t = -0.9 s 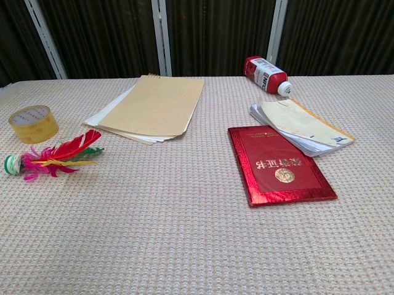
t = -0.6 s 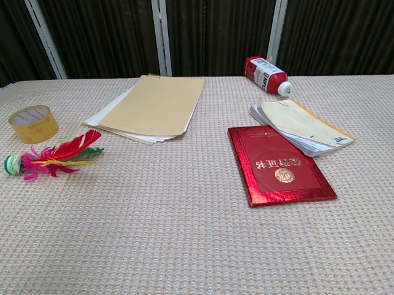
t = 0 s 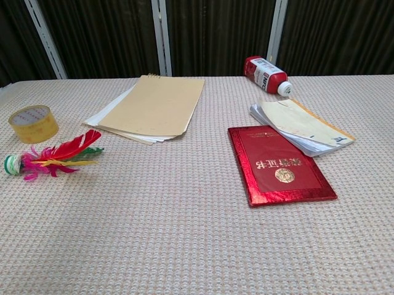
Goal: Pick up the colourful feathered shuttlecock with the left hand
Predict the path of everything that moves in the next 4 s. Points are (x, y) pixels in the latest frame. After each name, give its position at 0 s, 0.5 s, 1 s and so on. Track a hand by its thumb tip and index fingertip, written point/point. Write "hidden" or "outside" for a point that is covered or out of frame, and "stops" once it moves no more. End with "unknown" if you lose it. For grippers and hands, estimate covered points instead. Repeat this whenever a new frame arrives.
colourful feathered shuttlecock: (53, 158) (53, 158) (53, 158) (53, 158) (45, 151) (18, 156) (3, 159) hidden hidden
left robot hand: outside (47, 163)/(49, 135) (54, 174)/(58, 144) (81, 170)/(83, 139) (76, 155)/(73, 149) outside outside outside outside

